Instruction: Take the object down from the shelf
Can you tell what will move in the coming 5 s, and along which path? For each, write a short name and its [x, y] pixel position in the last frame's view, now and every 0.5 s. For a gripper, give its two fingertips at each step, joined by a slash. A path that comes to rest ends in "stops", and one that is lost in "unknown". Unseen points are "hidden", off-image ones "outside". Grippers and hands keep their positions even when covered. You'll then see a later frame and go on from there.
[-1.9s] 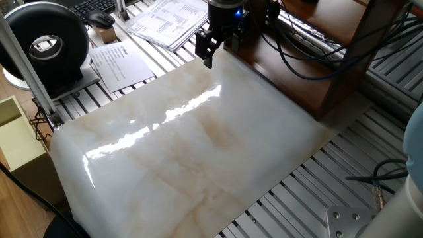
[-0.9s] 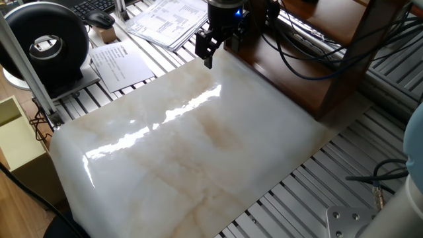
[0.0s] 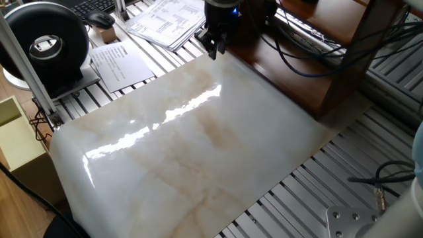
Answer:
gripper: [214, 56]/[217, 54] [216, 47]/[219, 46] [212, 38]/[217, 34] [223, 32]/[230, 22] [240, 21]/[244, 8] [262, 8]/outside [270, 2]/outside outside outside outside outside

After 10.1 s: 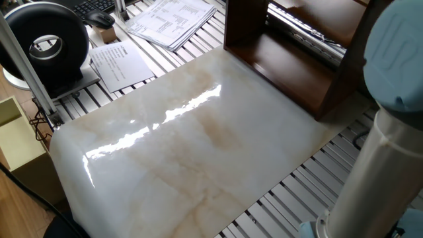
orange box with red button: hidden [315, 0] [309, 0] [283, 3] [263, 11] [245, 24] [231, 35] [215, 50] [206, 64] [201, 81] [198, 95]
gripper: outside outside outside outside [248, 10]/[249, 10] [243, 18]/[244, 17] [216, 37]/[216, 36] [206, 48]/[206, 47] [198, 61]/[198, 61] [191, 83]/[191, 83] [192, 88]/[192, 88]

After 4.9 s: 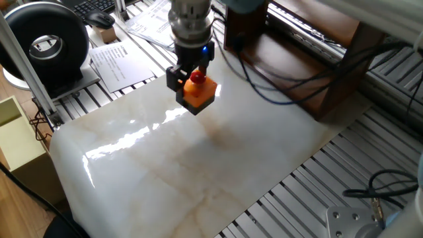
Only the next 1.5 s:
orange box with red button: [198, 95] [197, 97] [194, 105] [192, 110]
gripper: [191, 88]/[191, 88] [191, 92]/[191, 92] [186, 98]/[187, 98] [185, 110]/[185, 110]

